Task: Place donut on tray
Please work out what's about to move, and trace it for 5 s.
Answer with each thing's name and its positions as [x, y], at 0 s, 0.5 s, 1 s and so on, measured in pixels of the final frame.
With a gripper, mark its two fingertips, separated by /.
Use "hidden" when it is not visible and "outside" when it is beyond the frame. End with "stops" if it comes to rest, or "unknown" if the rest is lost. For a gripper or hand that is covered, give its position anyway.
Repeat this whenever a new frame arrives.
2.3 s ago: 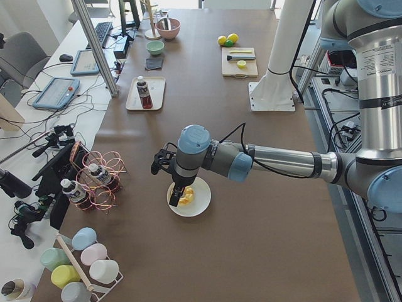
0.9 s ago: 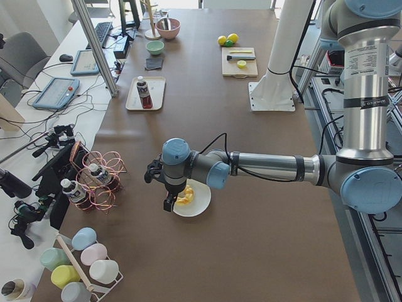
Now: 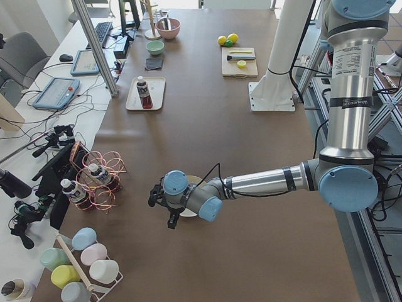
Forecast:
white plate: [189, 196] [189, 196] [189, 196] [188, 192] [186, 186] [185, 179] [178, 141] [175, 107] [179, 91] [184, 75] [187, 63]
robot's left gripper: [173, 224]/[180, 206] [176, 225]/[182, 209] [178, 225]/[183, 210] [180, 224]/[184, 211] [182, 220]/[183, 216] [179, 201]/[179, 201] [168, 164]/[168, 164] [174, 122]/[174, 122] [184, 97]/[184, 97] [191, 80]/[191, 80] [195, 72]/[195, 72]
robot's right gripper: [203, 4]/[201, 0] [203, 5]/[202, 0] [203, 5]/[202, 0] [203, 5]/[202, 0] [202, 4]/[201, 0] [202, 4]/[201, 0] [202, 4]/outside [202, 4]/outside [197, 5]/[196, 1] [188, 16]/[189, 12] [189, 29]/[191, 25]

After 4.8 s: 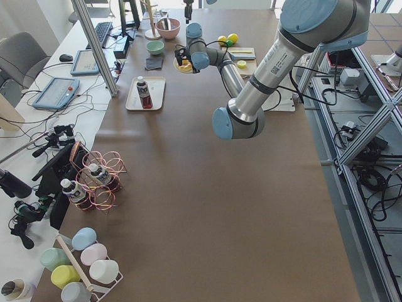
white plate: [187, 64] [187, 63] [187, 63] [187, 62] [187, 61] [187, 61] [186, 61] [176, 67] [164, 72] [150, 78] [144, 82]
golden twisted donut: [185, 65] [185, 64] [185, 64] [185, 63] [185, 62] [185, 62] [184, 62] [173, 68] [160, 74] [145, 79] [140, 83]
robot's left gripper: [194, 74]/[194, 74] [195, 72]/[195, 71] [195, 72]/[194, 72] [195, 71]/[195, 71] [195, 70]/[195, 70] [195, 71]/[195, 69] [196, 78]/[193, 68] [199, 83]/[195, 71] stops
robot's right gripper: [188, 24]/[190, 20] [191, 40]/[193, 36] [193, 50]/[195, 46] [194, 53]/[196, 50] [195, 53]/[196, 52] [195, 52]/[196, 52] [195, 52]/[195, 52] [188, 58]/[189, 58] [171, 67]/[171, 67] [160, 72]/[161, 72] [157, 78]/[157, 78]

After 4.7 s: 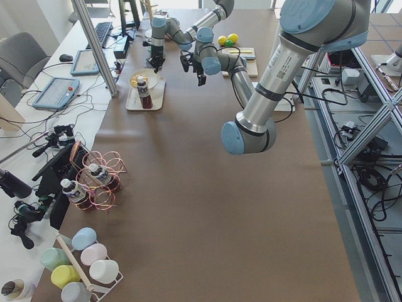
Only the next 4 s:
white plate: [144, 80] [144, 84] [144, 88] stops
golden twisted donut: [139, 81] [140, 85] [140, 89] stops
robot's left gripper: [199, 86]/[195, 74] [200, 85]/[195, 73] [200, 85]/[195, 73] [198, 87]/[194, 74] [189, 100]/[191, 88] [178, 126]/[184, 113] [173, 164]/[182, 148] [178, 189]/[187, 171] [174, 197]/[183, 178]
robot's right gripper: [158, 75]/[158, 75] [157, 80]/[158, 80] [155, 82]/[161, 80] [156, 73]/[164, 68] [165, 51]/[170, 46] [174, 26]/[176, 21] [183, 10]/[183, 5] [187, 3]/outside [188, 6]/[187, 0]

